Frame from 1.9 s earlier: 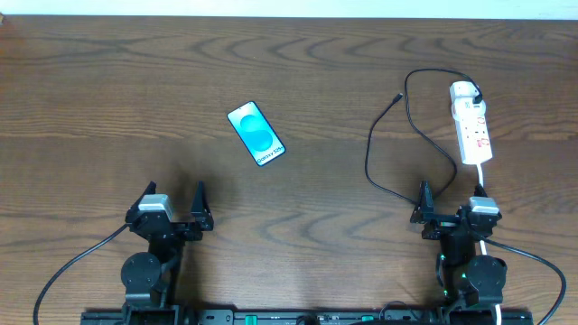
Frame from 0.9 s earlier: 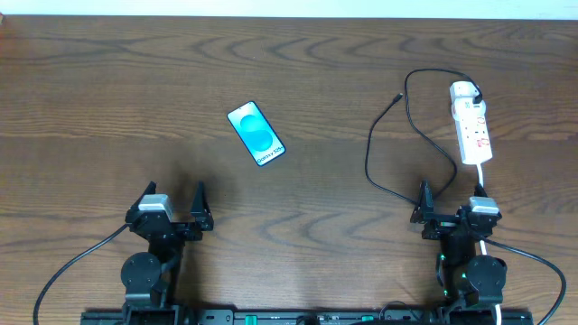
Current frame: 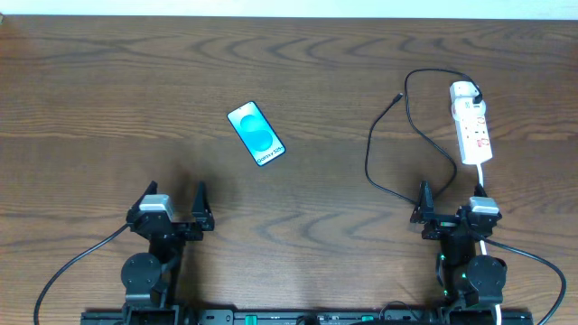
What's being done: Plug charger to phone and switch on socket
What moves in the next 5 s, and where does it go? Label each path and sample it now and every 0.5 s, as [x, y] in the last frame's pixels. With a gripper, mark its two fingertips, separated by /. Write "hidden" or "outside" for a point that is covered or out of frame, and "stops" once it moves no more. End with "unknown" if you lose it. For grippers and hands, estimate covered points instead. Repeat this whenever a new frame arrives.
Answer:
robot's left gripper: [157, 185]/[201, 184] [145, 170]/[194, 171] [145, 121]/[196, 120] [207, 83]/[258, 82] [211, 97]/[260, 88] [218, 83]/[264, 67] [219, 96]/[261, 76] [228, 116]/[265, 97] [230, 124]/[265, 108] [222, 128]/[256, 109] [229, 139]/[262, 121]

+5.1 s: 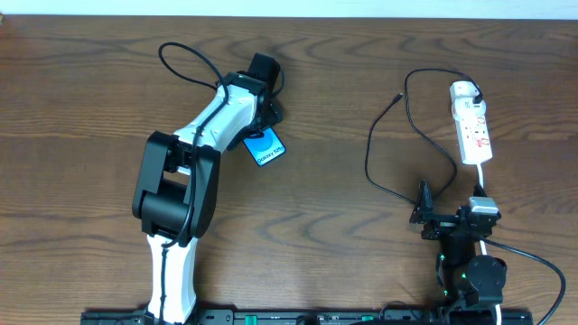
blue-screen Galaxy phone: [256, 134] [256, 134] [256, 135] [255, 137] [254, 138] [256, 135] [259, 131] [256, 146] [253, 161] stops
robot's left gripper: [230, 139]/[263, 121] [236, 141]/[269, 122] [238, 144]/[269, 124] [240, 149]/[268, 132] [242, 150]/[267, 136] [245, 144]/[270, 129] [250, 139]/[277, 123] [243, 151]/[270, 136] [242, 169]/[269, 156] [241, 173]/[267, 160] [237, 173]/[271, 157]

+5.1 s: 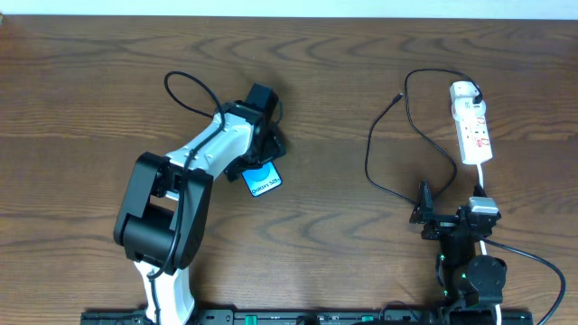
blue-screen Galaxy phone: [253, 165] [253, 165] [256, 163] [259, 162] [268, 152] [286, 131] [296, 130] [296, 128] stops
robot's left gripper: [237, 173]/[270, 156] [237, 174]/[269, 157] [240, 174]/[266, 160] [242, 180]/[269, 165] [272, 162]/[297, 144] [283, 141]/[299, 117] [291, 144]/[302, 113] [290, 143]/[301, 112] stops
robot's right gripper: [424, 182]/[472, 186] [424, 182]/[472, 186] [424, 182]/[472, 186] [424, 182]/[472, 186] [424, 182]/[472, 186] [424, 182]/[472, 186] [424, 182]/[472, 186] [423, 182]/[471, 185] [403, 187]/[446, 182] [413, 158]/[453, 157] [387, 129]/[419, 117]

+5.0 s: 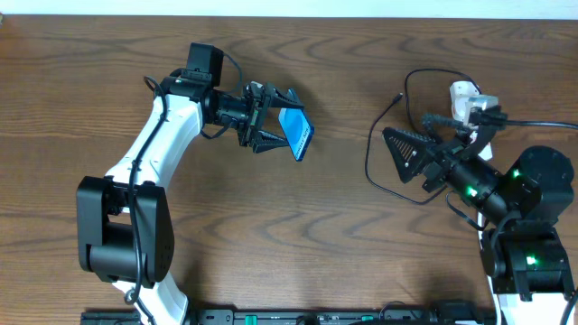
blue-screen Galaxy phone: [295, 125] [295, 125] [296, 125] [296, 125] [296, 125] [303, 123] [371, 110] [363, 122] [340, 129] [313, 139] [298, 150]
robot's left gripper: [291, 139]/[302, 108] [291, 139]/[302, 108] [290, 139]/[302, 108] [290, 139]/[302, 108] [290, 139]/[302, 108] [290, 140]/[302, 105] [244, 98]/[249, 59] [176, 176]/[209, 145] [233, 175]/[247, 150] [270, 152]/[275, 124] [275, 144]/[276, 118]
robot's right gripper: [388, 129]/[420, 117] [333, 110]/[370, 110] [291, 128]/[325, 132] [287, 127]/[309, 131] [287, 125]/[299, 127] [294, 126]/[295, 126] [374, 111]/[374, 111] [362, 131]/[362, 131] [349, 132]/[349, 132] [315, 148]/[315, 148] [298, 157]/[298, 157]

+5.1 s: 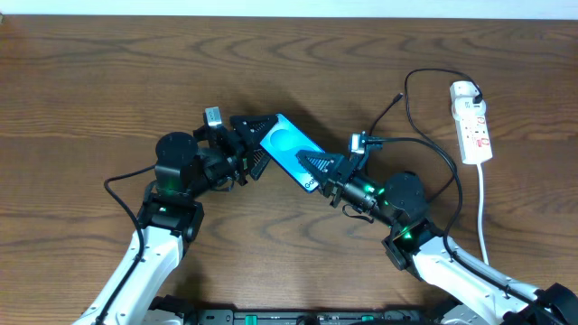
blue-screen Galaxy phone: [295, 153] [294, 148] [289, 142] [287, 138] [278, 142] [244, 160] [246, 162] [249, 164] [251, 164] stops
black charger cable: [418, 134] [418, 134] [418, 134] [418, 134] [418, 134] [418, 134] [418, 134] [418, 134] [420, 135] [414, 145] [413, 145]
robot's left gripper: [275, 142]/[275, 117] [284, 140]/[285, 123] [288, 139]/[288, 129] [288, 138]/[288, 132] [287, 135]/[288, 134] [241, 159]/[241, 158] [242, 161]/[242, 159] [247, 163]/[247, 161] stops
robot's right gripper: [298, 156]/[298, 156] [298, 153]/[298, 153] [295, 144]/[295, 145] [291, 143]/[291, 143] [287, 145]/[287, 150] [297, 161]/[308, 162] [366, 110]/[392, 120] [371, 103]/[398, 112] [373, 122]/[373, 122] [343, 146]/[365, 140] [348, 147]/[348, 147]

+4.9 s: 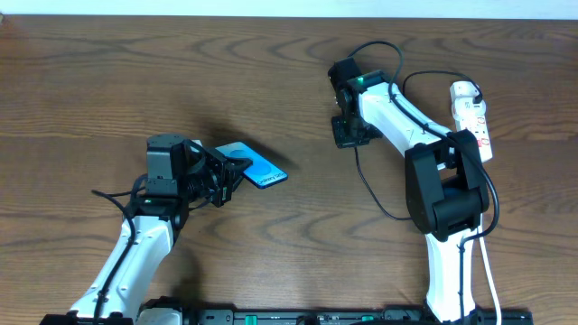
blue-screen Galaxy phone: [252, 165] [256, 141] [267, 125] [277, 123] [282, 126] [284, 128] stops
black charger cable: [413, 145] [413, 143] [398, 159] [386, 170] stops
robot's left gripper: [249, 164]/[250, 162] [255, 137]/[255, 136] [263, 114]/[263, 114] [282, 123]/[282, 123] [282, 124]/[282, 123] [283, 126]/[283, 125] stops
robot's right gripper: [352, 144]/[352, 144] [356, 124]/[356, 124] [336, 189]/[336, 189] [304, 192]/[304, 192] [302, 194]/[302, 194] [303, 199]/[303, 199] [303, 199]/[303, 199] [302, 199]/[302, 199] [299, 199]/[299, 199] [301, 196]/[301, 196] [301, 194]/[301, 194]

